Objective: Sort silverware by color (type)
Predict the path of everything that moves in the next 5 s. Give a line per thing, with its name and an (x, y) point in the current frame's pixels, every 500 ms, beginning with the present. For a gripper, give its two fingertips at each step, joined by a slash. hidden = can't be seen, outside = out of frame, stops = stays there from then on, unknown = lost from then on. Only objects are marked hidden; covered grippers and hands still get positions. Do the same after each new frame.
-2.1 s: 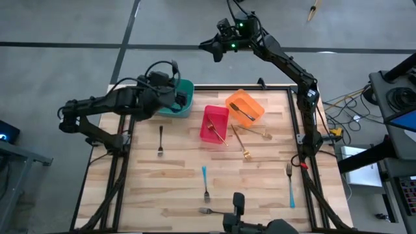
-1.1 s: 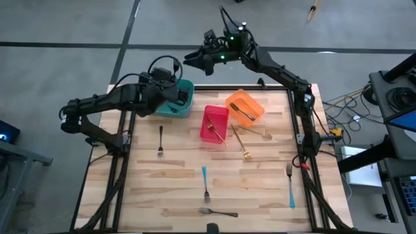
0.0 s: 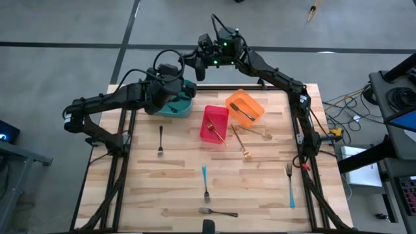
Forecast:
black fork: (182, 72) (188, 67) (210, 88) (219, 87) (215, 86) (212, 85) (212, 86) (210, 87) (206, 82) (204, 77) (196, 70)
robot's left gripper: (181, 70)/(181, 70) (180, 71)/(185, 73) (194, 80)/(196, 84) (208, 87)/(209, 90) (216, 88)/(216, 92) (221, 87)/(221, 92) (220, 89)/(220, 89) (218, 81)/(218, 81) (215, 75)/(215, 75) (207, 68)/(207, 68) (197, 59)/(197, 59)
robot's right gripper: (179, 60)/(179, 60) (186, 58)/(186, 57) (204, 80)/(204, 80) (214, 75)/(214, 75) (209, 78)/(209, 78) (207, 77)/(207, 77) (206, 76)/(206, 76) (205, 70)/(205, 67) (206, 63)/(209, 56) (206, 56)/(209, 50) (210, 75)/(212, 68)

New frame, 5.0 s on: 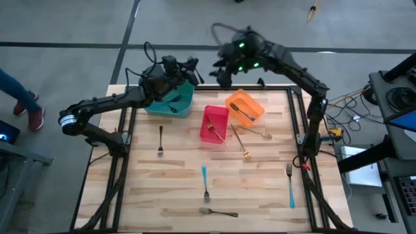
black fork: (196, 70) (196, 68) (197, 69) (205, 72) (223, 75) (242, 94) (246, 101) (245, 106) (244, 108) stops
robot's left gripper: (197, 59)/(197, 59) (197, 58)/(197, 58) (197, 57)/(197, 57) (201, 63)/(202, 64) (195, 71)/(201, 76) (189, 72)/(196, 77) (189, 73)/(196, 77) (189, 73)/(196, 77) (189, 73)/(196, 77) (186, 83)/(193, 87) (163, 114)/(173, 118)
robot's right gripper: (210, 75)/(212, 68) (197, 72)/(200, 65) (196, 70)/(196, 70) (201, 74)/(201, 74) (218, 76)/(218, 76) (243, 98)/(243, 98) (249, 111)/(249, 111) (245, 110)/(245, 110) (243, 110)/(243, 110) (242, 108)/(244, 107) (234, 91)/(236, 90)

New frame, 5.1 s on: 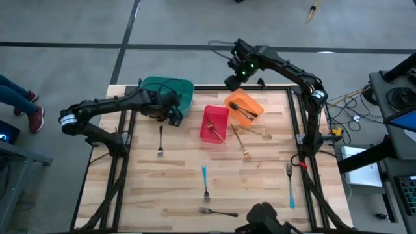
robot's left gripper: (164, 117)/(173, 121) (163, 126)/(172, 131) (163, 127)/(172, 132) (166, 125)/(175, 130) (166, 126)/(175, 131) (165, 129)/(174, 135) (161, 135)/(169, 141) (161, 135)/(169, 141) (162, 134)/(170, 141) stops
robot's right gripper: (231, 86)/(233, 84) (214, 50)/(216, 49) (209, 39)/(211, 38) (205, 38)/(207, 37) (199, 49)/(201, 48) (206, 83)/(208, 82) (230, 120)/(232, 119) (243, 138)/(245, 136) (239, 140)/(242, 138) stops

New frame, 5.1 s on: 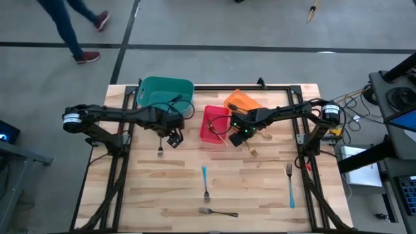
gold fork: (246, 141) (242, 122) (232, 103) (217, 92) (211, 89) (207, 86) (203, 85) (201, 83) (200, 80) (201, 77) (201, 74)
robot's left gripper: (166, 131)/(173, 138) (172, 123)/(179, 132) (175, 114)/(181, 124) (173, 106)/(180, 114) (181, 108)/(186, 114) (187, 108)/(192, 113) (187, 101)/(193, 107) (189, 96)/(195, 101) (193, 98)/(195, 99) (194, 95)/(194, 95) (193, 90)/(193, 90)
robot's right gripper: (242, 138)/(242, 138) (243, 133)/(243, 133) (226, 100)/(226, 100) (213, 91)/(213, 91) (210, 87)/(210, 87) (205, 87)/(205, 87) (202, 88)/(202, 88) (196, 88)/(195, 88) (196, 88)/(195, 88) (195, 86)/(194, 85) (191, 83)/(188, 80)

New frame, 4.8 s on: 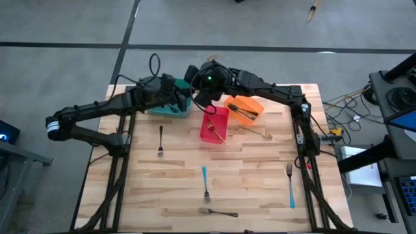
gold fork: (202, 75) (198, 73) (191, 65) (180, 51) (176, 65) (174, 88) (162, 102) (146, 103) (144, 98) (147, 87) (156, 78)
robot's left gripper: (194, 91)/(194, 91) (191, 88)/(191, 88) (187, 85)/(187, 85) (177, 73)/(177, 73) (178, 81)/(178, 81) (174, 105)/(174, 105) (163, 127)/(163, 127) (152, 124)/(152, 124) (151, 121)/(151, 121) (153, 111)/(153, 111) (158, 101)/(158, 101)
robot's right gripper: (193, 85)/(189, 83) (192, 80)/(189, 77) (192, 73)/(189, 70) (197, 49)/(197, 45) (195, 26)/(195, 23) (189, 44)/(188, 42) (186, 71)/(186, 69) (181, 89)/(181, 87) (181, 85)/(181, 83) (183, 83)/(184, 80) (174, 85)/(176, 82)

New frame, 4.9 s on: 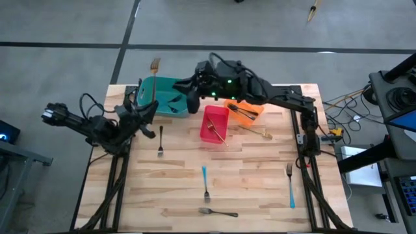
gold fork: (155, 79) (163, 74) (172, 76) (172, 78) (177, 79) (189, 77) (201, 82) (214, 114) (217, 125) stops
robot's left gripper: (157, 101)/(157, 102) (163, 97)/(163, 97) (170, 99)/(170, 99) (173, 100)/(173, 100) (171, 100)/(174, 101) (164, 95)/(172, 100) (148, 83)/(158, 87) (139, 76)/(149, 81) (134, 75)/(144, 79) stops
robot's right gripper: (174, 84)/(176, 82) (174, 84)/(178, 80) (170, 84)/(174, 80) (169, 83)/(170, 81) (169, 84)/(169, 83) (175, 78)/(175, 78) (201, 85)/(202, 85) (213, 109)/(214, 109) (218, 126)/(219, 126) stops

